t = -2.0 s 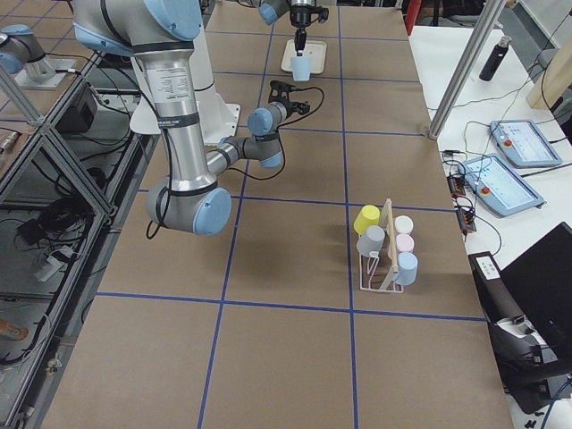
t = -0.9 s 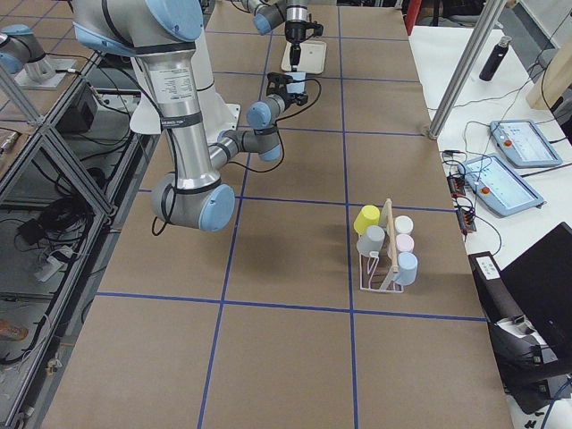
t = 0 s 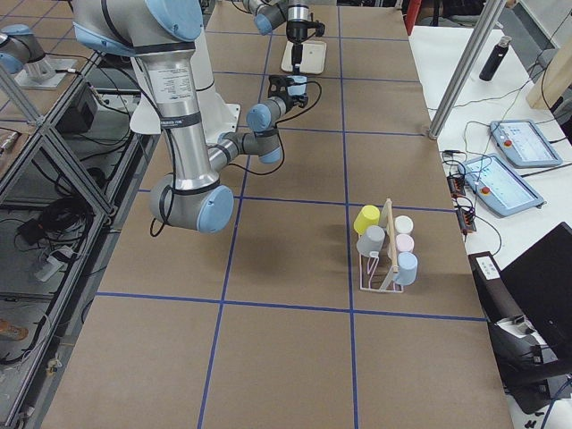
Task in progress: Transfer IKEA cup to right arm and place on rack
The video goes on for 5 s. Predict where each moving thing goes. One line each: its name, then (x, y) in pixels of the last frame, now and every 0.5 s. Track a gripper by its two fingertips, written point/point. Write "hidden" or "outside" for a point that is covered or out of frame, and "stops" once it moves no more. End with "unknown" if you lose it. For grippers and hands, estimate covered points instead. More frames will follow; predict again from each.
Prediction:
light blue cup: (297, 86) (310, 99) (323, 113) (333, 137) (339, 177) (345, 213) (357, 225) (368, 236) (380, 242) (386, 244) (382, 247)
robot's left gripper: (296, 76)/(297, 75) (305, 69)/(308, 67) (315, 62)/(315, 66) (319, 45)/(317, 53) (322, 33)/(318, 42) (325, 25)/(319, 34) stops
robot's right gripper: (290, 92)/(305, 95) (296, 100)/(311, 104) (307, 118)/(322, 122) (317, 138)/(332, 146) (327, 173)/(344, 179) (336, 221)/(359, 222) (343, 247)/(368, 245) (356, 252)/(381, 248) (371, 249)/(394, 244) (382, 259)/(405, 251) (381, 265)/(403, 254)

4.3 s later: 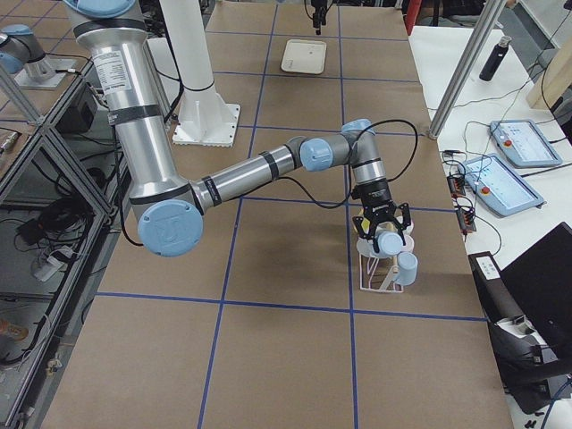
light blue cup: (388, 243) (384, 246) (380, 248) (376, 250) (377, 249) (380, 252) (380, 253) (379, 255) (377, 258) (375, 261) (374, 263)
robot's right gripper: (379, 253)/(402, 246) (383, 265)/(405, 254) (375, 263)/(396, 252) (371, 264)/(392, 252) (373, 263)/(393, 252) (376, 264)/(396, 253) (376, 265)/(395, 253) (374, 266)/(393, 254) (371, 263)/(395, 248) (372, 251)/(397, 234) (361, 246)/(391, 235)

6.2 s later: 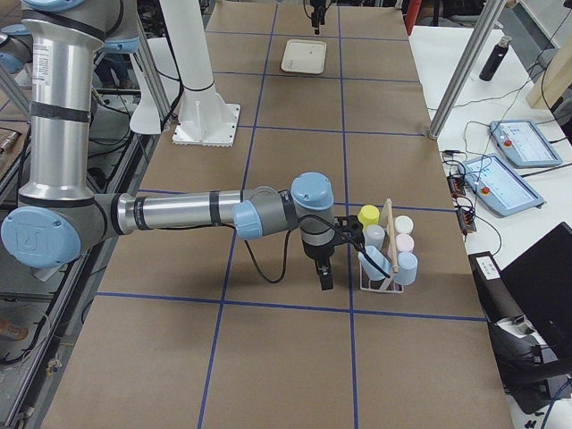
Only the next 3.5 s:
robot's left gripper: (323, 24)/(318, 33) (324, 7)/(318, 16) outside outside outside stops
robot's right gripper: (320, 259)/(327, 287) (303, 273)/(305, 302) (296, 277)/(299, 306) (297, 271)/(299, 301) (299, 269)/(300, 299) stops

